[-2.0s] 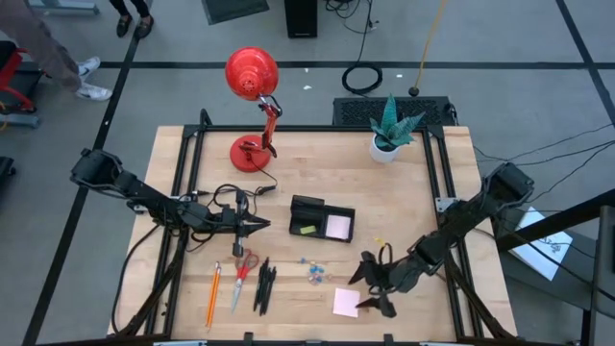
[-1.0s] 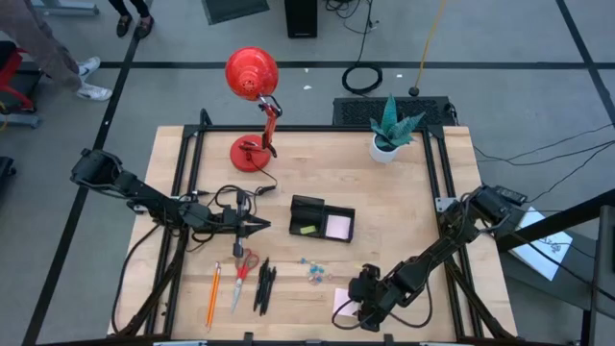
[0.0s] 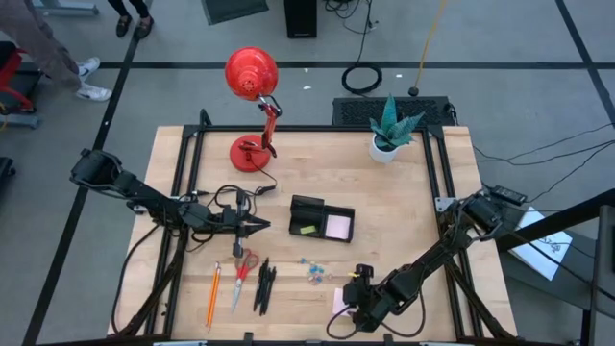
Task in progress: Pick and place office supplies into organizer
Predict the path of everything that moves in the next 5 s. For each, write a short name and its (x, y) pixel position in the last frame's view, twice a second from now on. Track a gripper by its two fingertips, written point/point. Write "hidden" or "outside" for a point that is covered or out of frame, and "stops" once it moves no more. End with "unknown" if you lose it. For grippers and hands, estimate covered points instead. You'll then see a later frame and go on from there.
pink sticky note pad: (346, 303) (345, 300) (351, 296) (348, 282) (340, 247) (336, 227) stops
robot's right gripper: (355, 302)/(357, 279) (357, 295)/(358, 283) (356, 292)/(356, 290) (351, 280)/(351, 279) (342, 245)/(342, 244) (339, 220)/(339, 219) (342, 228)/(342, 227) (339, 226)/(340, 215) (335, 223)/(335, 215) (339, 226)/(339, 226) (340, 231)/(340, 231)

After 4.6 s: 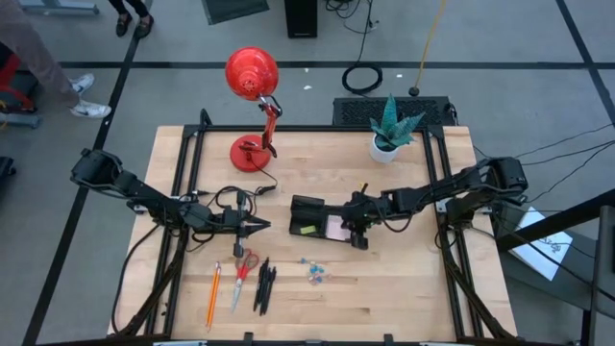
robot's left gripper: (271, 223)/(271, 225) (271, 222)/(271, 225) (271, 222)/(271, 225) (271, 223)/(271, 225) (272, 223)/(272, 225) (272, 216)/(272, 218) (273, 208)/(273, 210) (273, 211)/(273, 213) (273, 211)/(273, 214) (272, 211)/(272, 213) (258, 213)/(258, 216)
robot's right gripper: (340, 226)/(340, 226) (339, 231)/(339, 231) (333, 227)/(333, 227) (327, 237)/(327, 237) (348, 246)/(348, 246) (342, 251)/(342, 251) (338, 243)/(338, 243) (337, 254)/(337, 254) (359, 230)/(359, 230) (369, 214)/(369, 214) (373, 207)/(373, 207)

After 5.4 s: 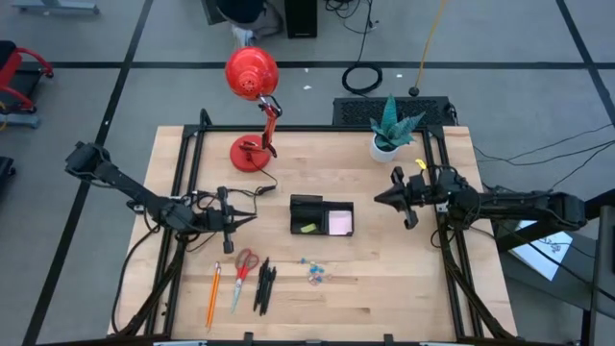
orange pencil: (212, 294) (212, 294) (212, 294) (212, 294) (212, 294) (212, 294) (212, 294) (212, 294) hidden (184, 294) (182, 294)
robot's left gripper: (257, 214)/(257, 217) (257, 230)/(257, 232) (251, 251)/(251, 253) (236, 287)/(237, 289) (217, 296)/(225, 304) (221, 287)/(231, 297) (218, 284)/(228, 294) (216, 281)/(227, 290) (219, 284)/(230, 294) (223, 284)/(233, 294) (226, 280)/(236, 290)

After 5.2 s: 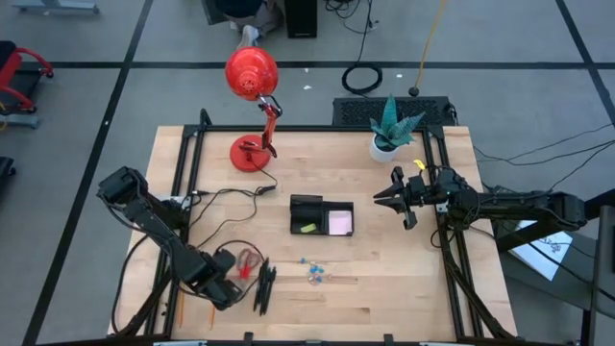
orange pencil: (214, 299) (214, 299) (214, 299) (214, 299) (214, 299) (215, 294) (219, 289) (229, 278) (260, 260) (290, 219) (309, 201)
robot's left gripper: (213, 280)/(224, 290) (215, 277)/(227, 285) (207, 285)/(221, 290) (211, 287)/(225, 292) (216, 288)/(222, 291) (222, 288)/(222, 288) (225, 286)/(226, 287) (233, 281)/(235, 283) (271, 256)/(271, 258) (303, 211)/(304, 213) (321, 194)/(322, 196)

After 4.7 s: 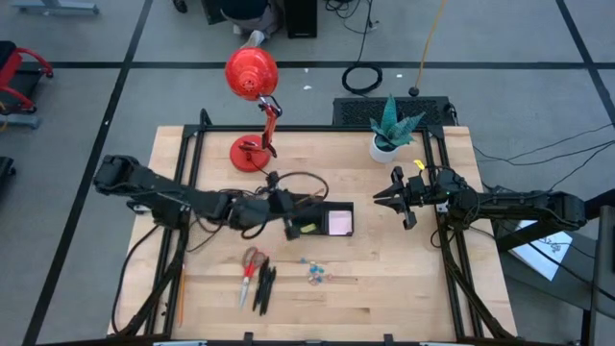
orange pencil: (302, 201) (313, 201) stops
robot's left gripper: (311, 195)/(312, 197) (323, 195)/(324, 197) (320, 194)/(321, 196) (316, 194)/(317, 196) (317, 197)/(318, 199) (318, 197)/(320, 201) (318, 197)/(322, 209) (277, 253)/(278, 263) (274, 278)/(274, 282) (278, 285)/(278, 286) (276, 284)/(277, 286)

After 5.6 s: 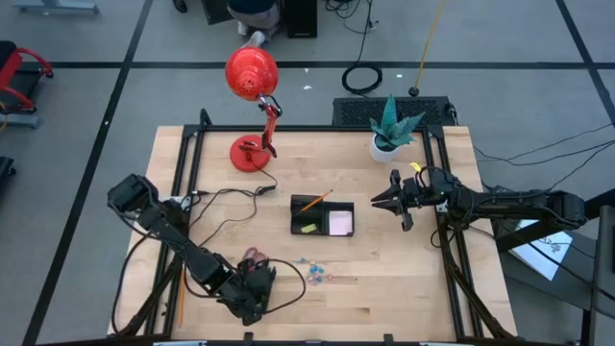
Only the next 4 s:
robot's left gripper: (268, 295)/(268, 298) (253, 284)/(255, 298) (253, 283)/(258, 295) (253, 264)/(260, 276) (251, 262)/(258, 274) (261, 270)/(265, 284) (260, 272)/(264, 286) (255, 268)/(262, 279) (254, 270)/(261, 282)

